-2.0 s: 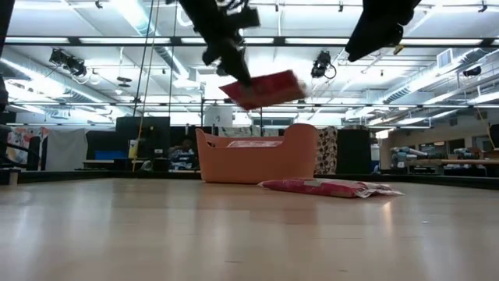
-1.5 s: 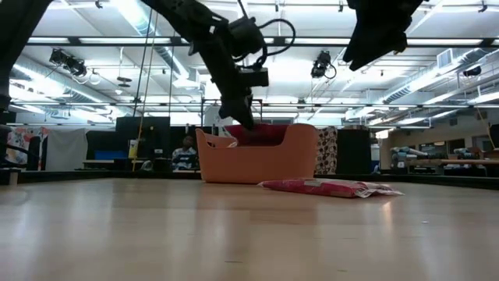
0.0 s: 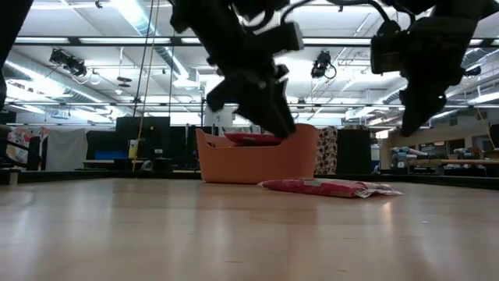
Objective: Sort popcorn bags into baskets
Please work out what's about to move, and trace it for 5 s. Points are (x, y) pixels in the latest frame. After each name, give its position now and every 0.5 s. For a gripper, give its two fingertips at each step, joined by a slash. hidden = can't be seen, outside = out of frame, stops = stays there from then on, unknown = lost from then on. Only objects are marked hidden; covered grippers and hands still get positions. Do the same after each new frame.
red popcorn bag: (330, 188) (330, 188) (329, 186) (339, 164) (314, 117) (286, 99) (263, 123) (253, 137) stops
robot's left gripper: (291, 126)/(286, 133) (286, 168)/(278, 180) (279, 185)/(275, 190) (284, 160)/(284, 160) (279, 95)/(279, 95) (260, 75)/(260, 75) (239, 109)/(239, 109) (232, 107)/(233, 108) (221, 75)/(222, 74) (215, 60)/(215, 60) (216, 41)/(216, 40)
robot's right gripper: (402, 125)/(401, 136) (408, 103)/(411, 118) (401, 98)/(406, 113) (396, 100)/(400, 114) (383, 95)/(388, 106) (370, 80)/(375, 94) (365, 79)/(372, 93) (359, 78)/(367, 92) (374, 53)/(379, 72) (390, 25)/(391, 45) (401, 12)/(399, 33)

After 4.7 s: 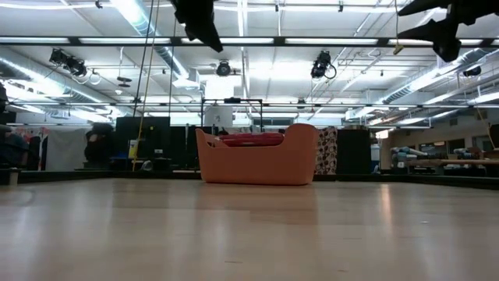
robot's left gripper: (220, 52)/(220, 52) (209, 37)/(209, 37) (169, 25)/(169, 24) (147, 51)/(147, 50) (141, 76)/(141, 75) (139, 92)/(139, 91) (138, 92)/(138, 91) (139, 88)/(139, 88) stops
robot's right gripper: (396, 17)/(395, 38) (401, 18)/(398, 39) (395, 26)/(390, 50) (391, 44)/(387, 67) (384, 63)/(383, 82) (379, 82)/(381, 97) (379, 87)/(379, 87) stops

